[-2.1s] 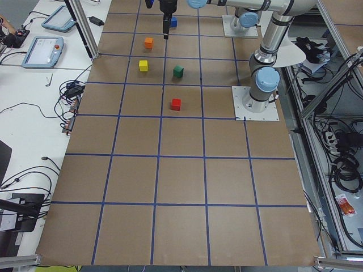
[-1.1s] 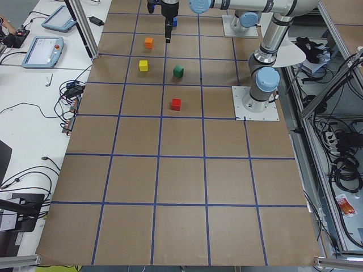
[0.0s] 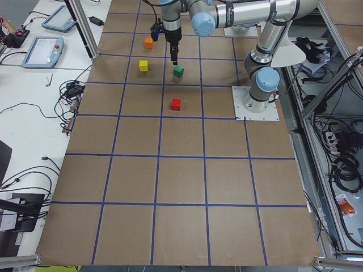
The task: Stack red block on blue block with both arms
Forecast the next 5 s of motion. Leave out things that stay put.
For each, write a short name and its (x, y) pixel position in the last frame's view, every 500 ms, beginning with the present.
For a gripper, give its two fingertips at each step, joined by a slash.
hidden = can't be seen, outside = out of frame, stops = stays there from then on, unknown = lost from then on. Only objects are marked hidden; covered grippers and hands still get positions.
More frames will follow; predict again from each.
red block: (176, 104) (176, 104) (176, 104) (176, 104) (173, 91) (170, 73) (166, 54) stops
robot's left gripper: (175, 72)/(176, 60) (174, 97)/(177, 85) (173, 106)/(177, 94) (174, 110)/(177, 99) (174, 105)/(175, 98) (163, 77)/(165, 71) (166, 58)/(167, 52) (168, 57)/(168, 51) (163, 55)/(165, 47) (156, 51)/(158, 41) (168, 51)/(171, 40)
robot's right gripper: outside outside outside outside outside outside outside outside outside (172, 5)/outside (169, 18)/(172, 11)

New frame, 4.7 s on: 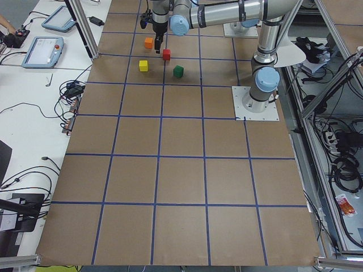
red block: (166, 54) (166, 54) (166, 54) (166, 54) (166, 54) (166, 54) (166, 54) (166, 53) (167, 41) (167, 30) (171, 24)
robot's left gripper: (157, 53)/(160, 42) (172, 49)/(175, 38) (169, 45)/(171, 35) (171, 41)/(172, 30) stops
robot's right gripper: (171, 9)/(173, 1) (168, 24)/(171, 17) (167, 39)/(171, 31) (169, 50)/(172, 41) (169, 54)/(172, 45) (170, 57)/(172, 48) (170, 58)/(172, 50) (171, 58)/(172, 53) (171, 47)/(172, 42) (172, 32)/(173, 27) (177, 22)/(176, 18)

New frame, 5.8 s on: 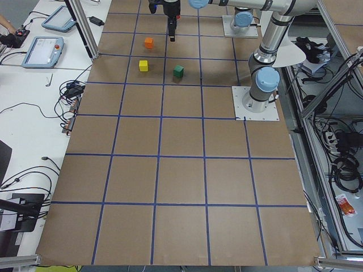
robot's right gripper: (181, 16)/(179, 12) (179, 16)/(177, 13) (178, 17)/(175, 14) (178, 16)/(176, 13) (179, 17)/(177, 13) (180, 17)/(177, 13) (180, 15)/(176, 9) (179, 6)/(176, 0) (176, 1)/outside (177, 2)/outside (177, 1)/outside

